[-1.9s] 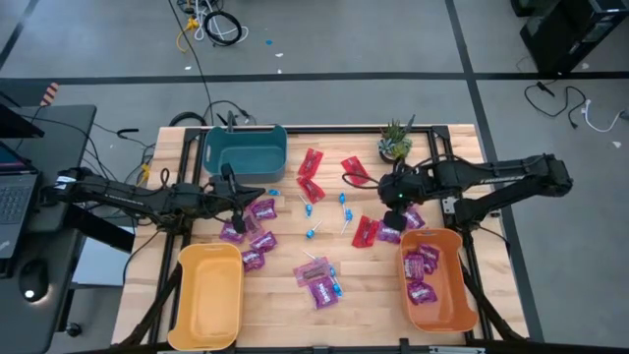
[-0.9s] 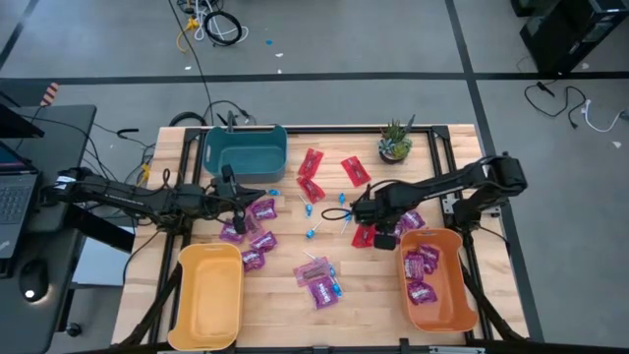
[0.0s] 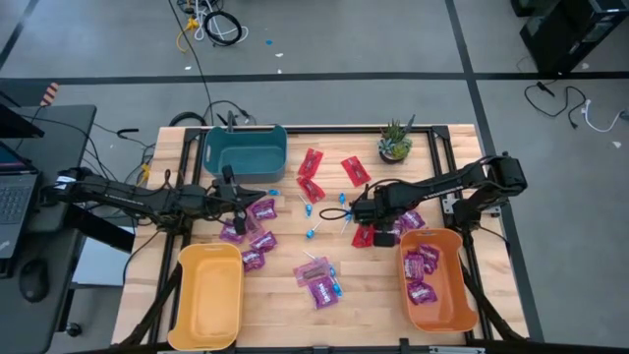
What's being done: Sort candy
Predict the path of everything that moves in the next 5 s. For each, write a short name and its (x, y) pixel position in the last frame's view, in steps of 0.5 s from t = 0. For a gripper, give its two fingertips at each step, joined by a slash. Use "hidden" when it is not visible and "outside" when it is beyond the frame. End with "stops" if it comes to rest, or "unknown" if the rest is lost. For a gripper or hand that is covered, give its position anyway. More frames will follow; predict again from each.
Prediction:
purple candy packet: (390, 232) (391, 232) (392, 232) (391, 232) (391, 232) (391, 232) (390, 231) (389, 230) (387, 227) (384, 223) (381, 218)
robot's right gripper: (379, 224)/(379, 218) (379, 223)/(380, 216) (383, 225)/(384, 218) (381, 226)/(382, 219) (381, 227)/(382, 220) (384, 228)/(386, 220) (383, 228)/(384, 220) (382, 222)/(382, 222) (376, 217)/(376, 217) (375, 208)/(375, 208) (381, 211)/(381, 211)

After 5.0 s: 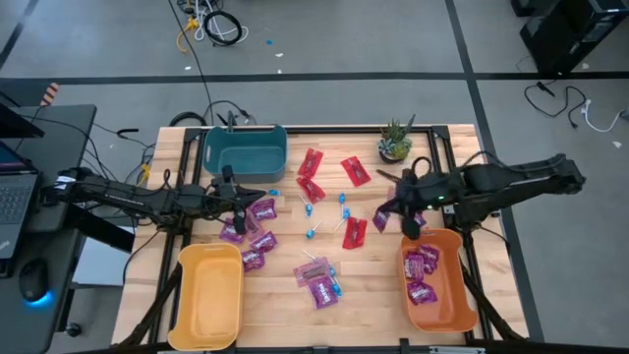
purple candy packet: (381, 218) (413, 248) (439, 260) (436, 266) (434, 274) stops
robot's right gripper: (381, 211)/(381, 211) (411, 242)/(411, 242) (439, 248)/(439, 248) (436, 258)/(436, 258) (432, 265)/(432, 265) (431, 270)/(431, 270) (431, 271)/(431, 270) (432, 270)/(432, 266) (437, 272)/(437, 268) (429, 264)/(429, 261) (397, 219)/(397, 219)

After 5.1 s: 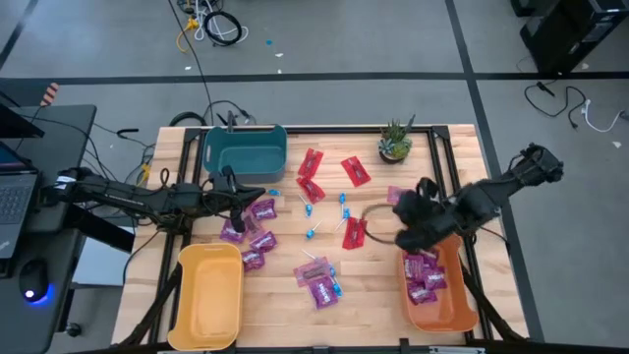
purple candy packet: hidden hidden hidden (412, 218) (412, 218) (412, 218) (412, 218) (412, 218) (413, 218) (410, 219) (393, 219)
robot's right gripper: (393, 212)/(393, 211) (386, 204)/(387, 203) (382, 208)/(384, 207) (385, 210)/(389, 207) (388, 213)/(394, 209) (393, 214)/(400, 208) (397, 216)/(404, 209) (399, 220)/(407, 214) (400, 219)/(405, 215) (400, 219)/(400, 219) (380, 218)/(380, 218)

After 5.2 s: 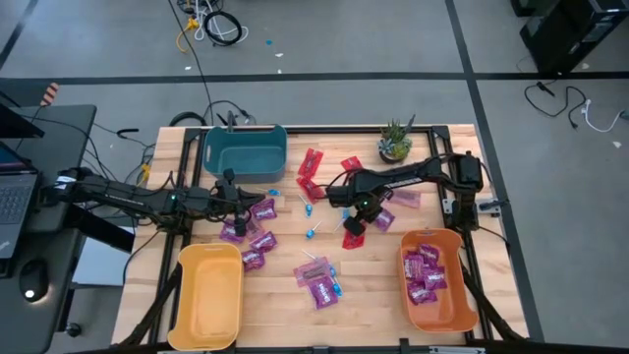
purple candy packet: (382, 218) hidden (370, 212) (395, 215) (423, 226) (429, 244) (429, 259) (427, 267) stops
robot's right gripper: (371, 220)/(371, 220) (357, 221)/(357, 221) (355, 217)/(355, 217) (396, 227)/(396, 227) (426, 230)/(426, 230) (439, 259)/(439, 258) (443, 277)/(443, 277) (445, 274)/(445, 274) (445, 256)/(445, 256) (439, 254)/(439, 253) (437, 260)/(438, 255)

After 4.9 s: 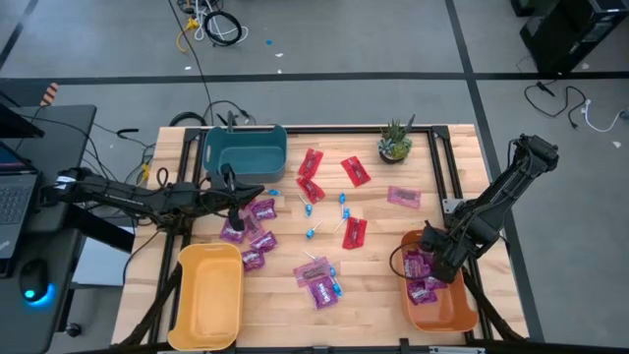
robot's left gripper: (264, 188)/(264, 188) (265, 189)/(265, 190) (266, 194)/(266, 194) (266, 196)/(266, 196) (267, 197)/(267, 197) (267, 197)/(267, 197) (266, 195)/(266, 196) (267, 195)/(267, 195) (269, 196)/(269, 197) (275, 206)/(275, 206) (277, 208)/(277, 208)
robot's right gripper: (437, 259)/(438, 255) (440, 268)/(442, 262) (405, 247)/(406, 240) (373, 233)/(373, 226) (343, 246)/(343, 238) (326, 254)/(326, 247) (329, 282)/(328, 275) (322, 285)/(321, 278) (326, 288)/(324, 281) (334, 304)/(332, 296) (334, 304)/(331, 290)

